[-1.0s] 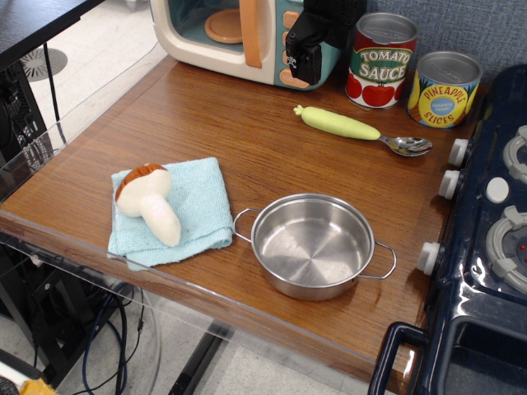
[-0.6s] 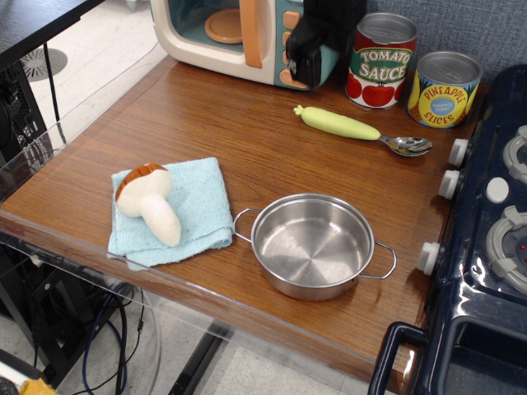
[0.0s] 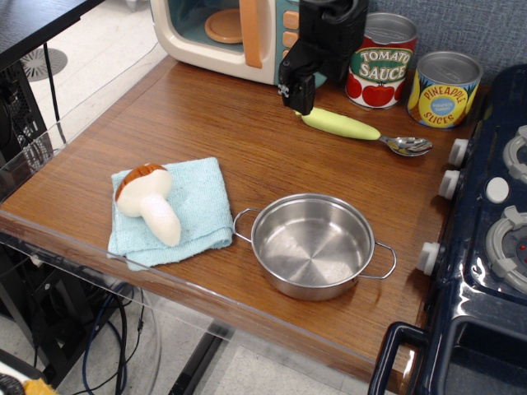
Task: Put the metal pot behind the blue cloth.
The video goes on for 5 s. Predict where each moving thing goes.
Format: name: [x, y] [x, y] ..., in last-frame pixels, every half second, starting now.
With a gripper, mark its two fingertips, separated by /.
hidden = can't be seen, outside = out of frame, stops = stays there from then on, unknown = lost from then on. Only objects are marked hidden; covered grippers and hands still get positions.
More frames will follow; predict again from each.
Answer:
metal pot: [313, 246] [313, 246] [313, 246] [313, 246] [313, 246] [320, 242] [337, 231] [307, 217] [263, 156] [218, 100] [178, 89]
black robot gripper: [305, 114]/[335, 77] [291, 175]/[329, 133] [261, 233]/[308, 189] [227, 271]/[278, 229] [257, 290]/[308, 249] [273, 293]/[314, 258] [287, 280]/[300, 266] [263, 259]/[275, 246] [226, 201]/[236, 187] [197, 142]/[205, 128] [169, 125]/[175, 112]

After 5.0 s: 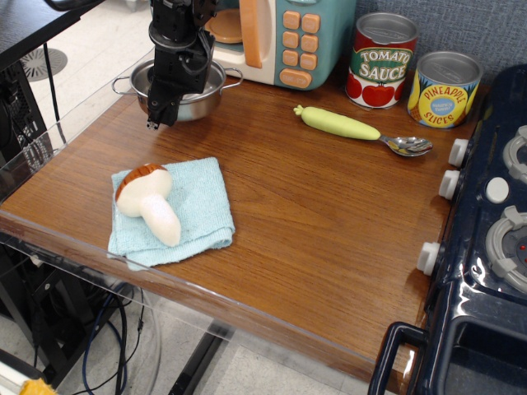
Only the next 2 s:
black robot gripper: [169, 125]/[175, 112] [173, 124]/[180, 111] [169, 136]/[189, 103] [166, 133]/[190, 92] [164, 97]/[188, 54]

